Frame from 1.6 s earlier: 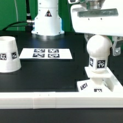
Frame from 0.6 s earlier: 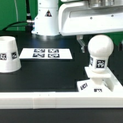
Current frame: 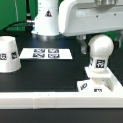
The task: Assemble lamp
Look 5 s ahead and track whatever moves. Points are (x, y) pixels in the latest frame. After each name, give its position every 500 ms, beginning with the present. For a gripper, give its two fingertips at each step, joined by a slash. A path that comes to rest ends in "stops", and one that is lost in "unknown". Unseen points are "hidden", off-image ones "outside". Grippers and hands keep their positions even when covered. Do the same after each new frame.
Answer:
gripper: (89, 52)/(113, 48) (90, 53)/(109, 48) (96, 54)/(102, 48) (104, 54)/(96, 48) (111, 54)/(94, 48) (108, 53)/(95, 48) (103, 53)/(99, 48) (98, 52)/(106, 49) (94, 52)/(109, 50) (86, 51)/(110, 51) (86, 50)/(110, 52)

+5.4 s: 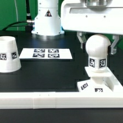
white lamp base: (97, 83) (96, 83) (96, 83) (96, 83) (96, 83) (96, 83) (96, 83) (96, 83) (95, 83) (95, 83) (94, 83)
gripper: (87, 50)/(109, 53) (88, 49)/(109, 53) (86, 50)/(115, 51) (85, 52)/(113, 49) (87, 53)/(109, 48) (90, 54)/(103, 48) (98, 55)/(96, 48) (104, 56)/(94, 49) (102, 56)/(92, 50) (95, 56)/(94, 50) (88, 55)/(100, 50)

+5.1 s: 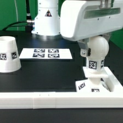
gripper: (88, 55)/(101, 50) (85, 54)/(106, 51) (84, 53)/(107, 52) (85, 52)/(109, 53) (88, 52)/(110, 55) (92, 51)/(110, 55) (87, 44)/(113, 47) (79, 41)/(106, 41) (79, 42)/(106, 42) (38, 41)/(61, 39) (32, 38)/(56, 36)

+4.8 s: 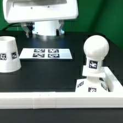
white lamp shade: (7, 55) (7, 55) (7, 55) (7, 55) (8, 54) (12, 53) (15, 52) (26, 46) (40, 36) (48, 29) (63, 22)
gripper: (32, 37)/(56, 36) (27, 36)/(50, 34) (12, 32)/(34, 30) (7, 37)/(29, 34) (8, 45)/(28, 43) (16, 44)/(20, 44) (16, 44)/(17, 44) (35, 38)/(36, 38) (53, 17)/(55, 17) (52, 20)/(54, 20) outside

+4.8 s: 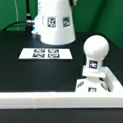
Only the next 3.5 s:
white lamp shade: (57, 22) (71, 23) (85, 24) (95, 27) (94, 37) (93, 46) (93, 52) (93, 57)
gripper: (66, 8)/(68, 8) outside (107, 6)/(110, 6) (108, 13)/(110, 12) (108, 26)/(110, 26) (106, 32)/(109, 31) (94, 30)/(115, 28) (95, 11)/outside

